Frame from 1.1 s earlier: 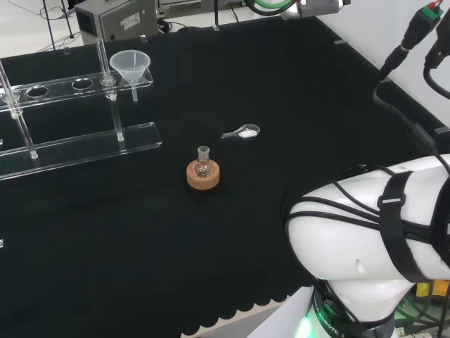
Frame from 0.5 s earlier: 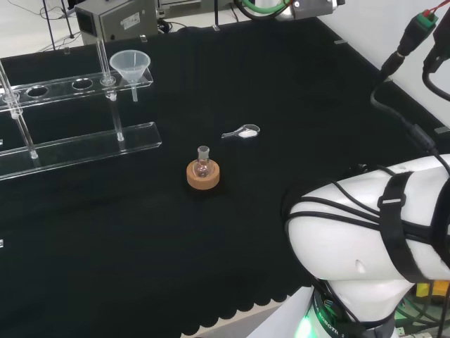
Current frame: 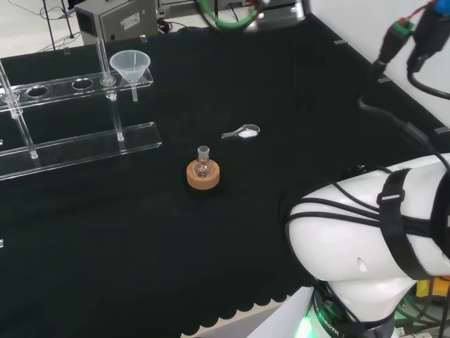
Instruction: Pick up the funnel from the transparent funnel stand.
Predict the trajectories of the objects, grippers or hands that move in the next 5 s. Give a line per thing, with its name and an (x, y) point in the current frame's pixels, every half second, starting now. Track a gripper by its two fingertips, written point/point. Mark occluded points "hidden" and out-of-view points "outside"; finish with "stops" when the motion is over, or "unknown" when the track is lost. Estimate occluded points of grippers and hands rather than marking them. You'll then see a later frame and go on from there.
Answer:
robot gripper: outside outside (162, 21)/(167, 8) (143, 35)/(148, 15) (128, 58)/(132, 34) (121, 69)/(125, 43) (124, 76)/(126, 48) (127, 77)/(128, 50) (130, 79)/(130, 51) (126, 79)/(126, 51) (124, 79)/(124, 52)

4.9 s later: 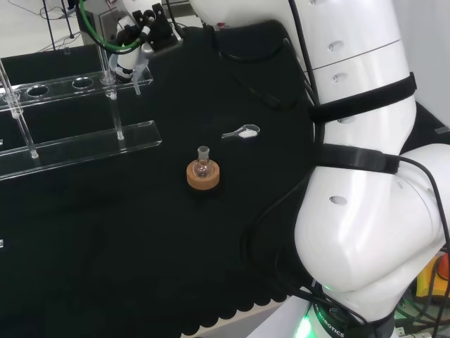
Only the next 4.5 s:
translucent plastic funnel: (130, 66) (131, 66) (131, 67) (130, 67) (130, 66) (130, 67) (130, 69) (132, 72) (130, 43) (132, 20)
robot gripper: (122, 79)/(122, 51) (131, 81)/(130, 54) (134, 81)/(132, 54) (132, 78)/(130, 52) (125, 76)/(123, 51) (124, 83)/(122, 55) (124, 82)/(123, 55) (127, 84)/(125, 57) (124, 57)/(123, 30) (125, 35)/(124, 8)

